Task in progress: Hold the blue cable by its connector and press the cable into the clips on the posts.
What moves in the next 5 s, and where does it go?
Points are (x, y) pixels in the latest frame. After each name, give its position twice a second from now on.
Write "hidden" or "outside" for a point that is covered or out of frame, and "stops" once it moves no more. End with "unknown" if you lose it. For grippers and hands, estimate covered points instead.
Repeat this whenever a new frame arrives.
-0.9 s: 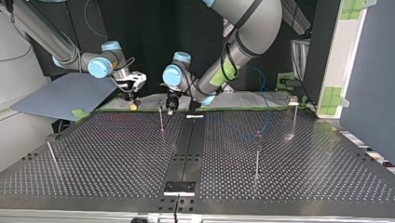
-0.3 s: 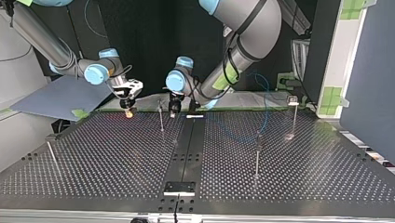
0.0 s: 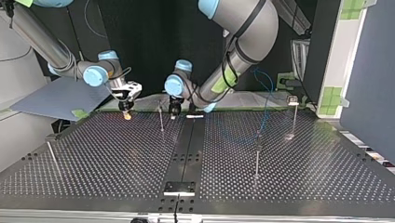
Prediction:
robot's left gripper: (173, 119) (173, 125) (175, 124) (179, 122) (179, 118) (163, 110) (171, 103) (165, 101) (160, 97) stops
robot's right gripper: (130, 114) (126, 118) (124, 120) (125, 120) (126, 119) stops

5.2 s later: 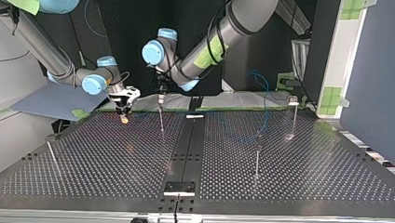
blue cable: (220, 116) (220, 116) (220, 116) (219, 116) (219, 116) (216, 118) (214, 120) (211, 122) stops
robot's left gripper: (162, 99) (163, 101) (167, 101) (171, 99) (178, 94) (189, 85) (199, 73) (207, 63) (211, 56) stops
robot's right gripper: (128, 117) (127, 117) (127, 117) (127, 117) (127, 116) (125, 116) (114, 118) (107, 126) (103, 131) stops

